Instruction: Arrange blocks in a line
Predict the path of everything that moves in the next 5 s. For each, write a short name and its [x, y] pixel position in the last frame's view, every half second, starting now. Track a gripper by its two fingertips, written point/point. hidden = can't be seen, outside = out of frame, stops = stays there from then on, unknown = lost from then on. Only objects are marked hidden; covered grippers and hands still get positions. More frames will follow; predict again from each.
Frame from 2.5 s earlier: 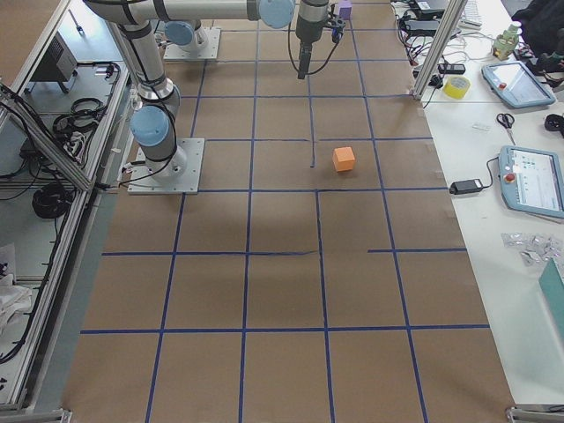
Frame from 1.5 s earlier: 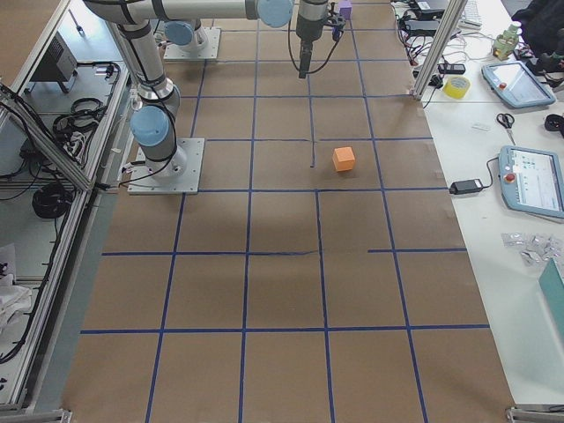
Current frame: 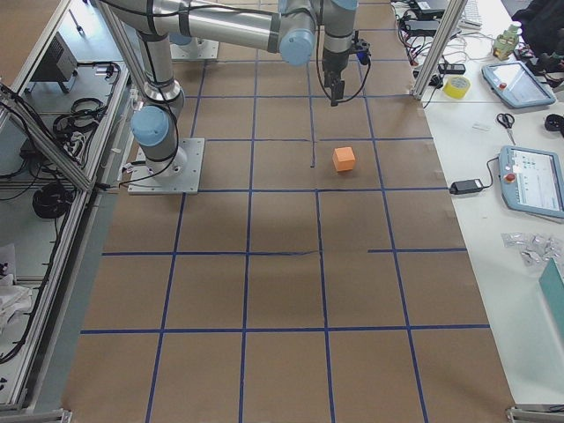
orange block: [344, 159] [344, 159] [344, 159] [344, 159] [344, 157] [344, 129] [343, 97] [340, 76] [334, 69] [333, 71] [334, 74]
robot's right gripper: [328, 89]/[334, 107] [347, 125]/[354, 143] [347, 144]/[354, 161] [346, 150]/[351, 166] [347, 152]/[351, 164] [355, 128]/[357, 139] [351, 88]/[351, 98] [344, 72]/[343, 81] [339, 68]/[338, 77] stops

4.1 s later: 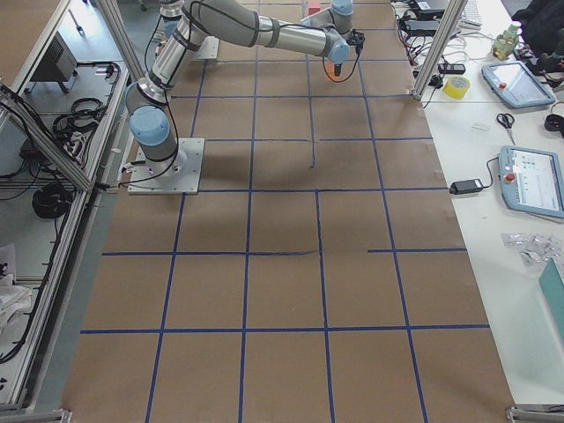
robot's left gripper: outside outside outside outside outside [343, 14]/[342, 23] [348, 48]/[344, 57] [343, 64]/[336, 72] [343, 67]/[335, 76] [337, 70]/[330, 80] [336, 73]/[332, 80]
robot's right gripper: [339, 67]/[338, 76] [338, 69]/[337, 78] [339, 65]/[338, 78] [343, 55]/[341, 71] [344, 55]/[347, 72] [338, 64]/[346, 81] [328, 69]/[332, 87] [322, 62]/[320, 80] [318, 57]/[316, 74] stops

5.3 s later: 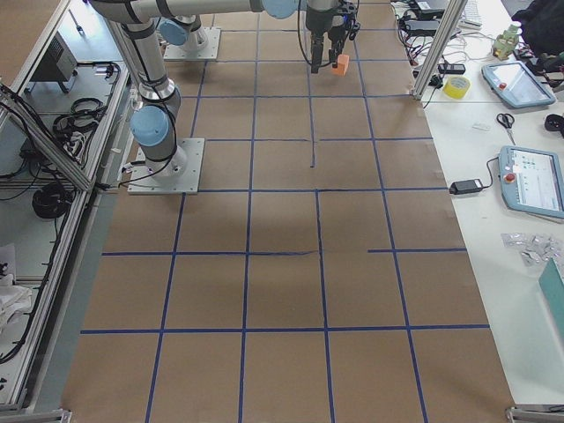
orange block: [340, 64] hidden hidden hidden hidden hidden hidden hidden hidden [330, 11] [330, 11]
robot's left gripper: [340, 63]/[336, 69] [344, 32]/[343, 39] [338, 4]/[339, 10] outside outside outside/[331, 1] [331, 2]/[331, 6] [331, 5]/[332, 9] stops

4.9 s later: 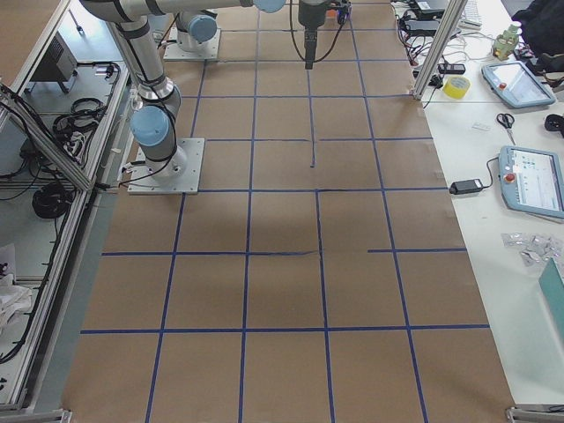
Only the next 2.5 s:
robot's left gripper: [330, 7]/[330, 12] [328, 8]/[329, 13] [328, 2]/[329, 8] outside outside outside

